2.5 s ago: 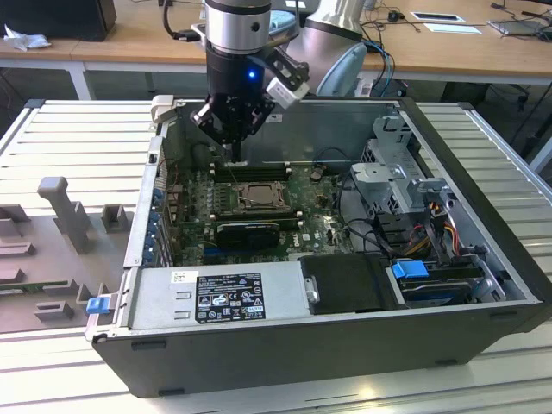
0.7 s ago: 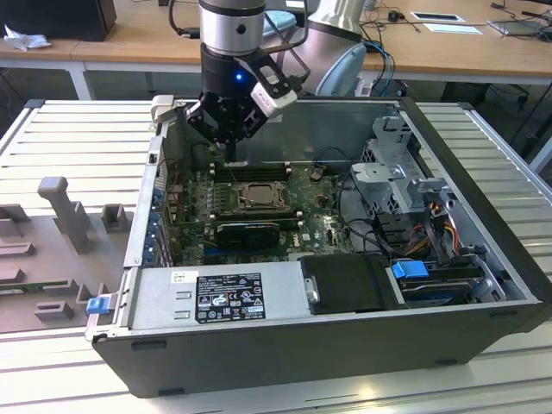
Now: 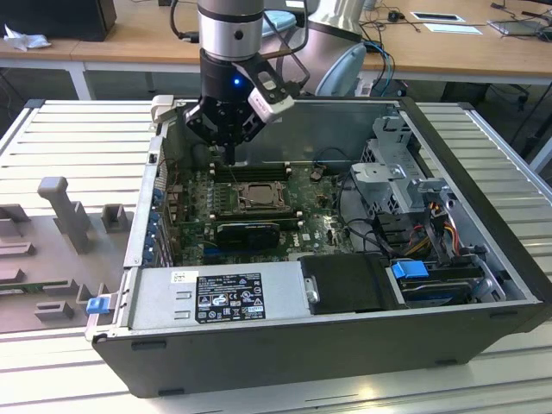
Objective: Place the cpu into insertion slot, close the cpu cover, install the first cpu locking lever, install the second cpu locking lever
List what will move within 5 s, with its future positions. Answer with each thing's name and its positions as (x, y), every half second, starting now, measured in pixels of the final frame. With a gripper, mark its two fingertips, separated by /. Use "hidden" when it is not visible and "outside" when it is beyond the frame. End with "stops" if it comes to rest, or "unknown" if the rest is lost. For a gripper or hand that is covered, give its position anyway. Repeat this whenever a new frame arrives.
gripper: (229, 164)/(229, 164) (228, 165)/(228, 165) (226, 166)/(225, 166) (222, 168)/(222, 168) (221, 170)/(221, 170) (221, 171)/(221, 171) (221, 171)/(220, 171) (219, 172)/(219, 172) (218, 169)/(218, 170) (219, 164)/(219, 164) (223, 165)/(223, 165)

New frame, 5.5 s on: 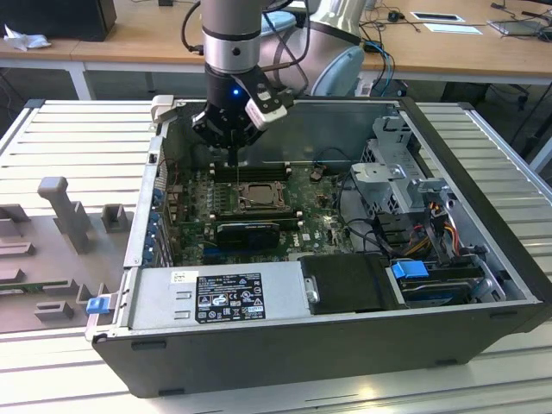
metal CPU locking lever: (238, 171) (247, 173) (255, 176) stops
gripper: (236, 165)/(235, 165) (244, 165)/(243, 165) (248, 166)/(247, 166) (249, 164)/(249, 164) (257, 168)/(256, 168) (257, 170)/(256, 170) (257, 170)/(256, 170) (257, 171)/(256, 171) (257, 173)/(257, 173) (262, 173)/(261, 173) (264, 174)/(264, 174)

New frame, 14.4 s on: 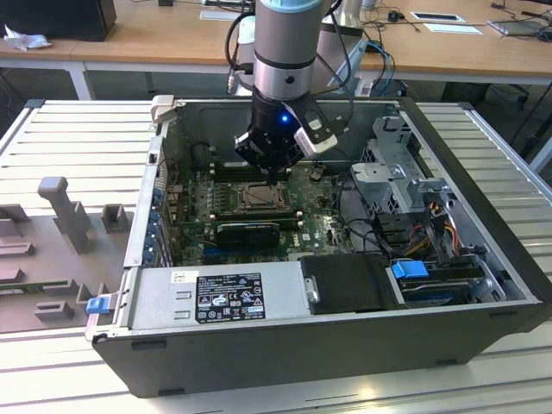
gripper: (272, 184)/(271, 184) (272, 185)/(271, 186) (272, 187)/(272, 187) (272, 189)/(272, 189) (273, 191)/(272, 191) (273, 194)/(273, 194) (272, 198)/(271, 198) (261, 201)/(260, 201) (251, 203)/(251, 203) (245, 207)/(245, 207) (243, 212)/(243, 212)

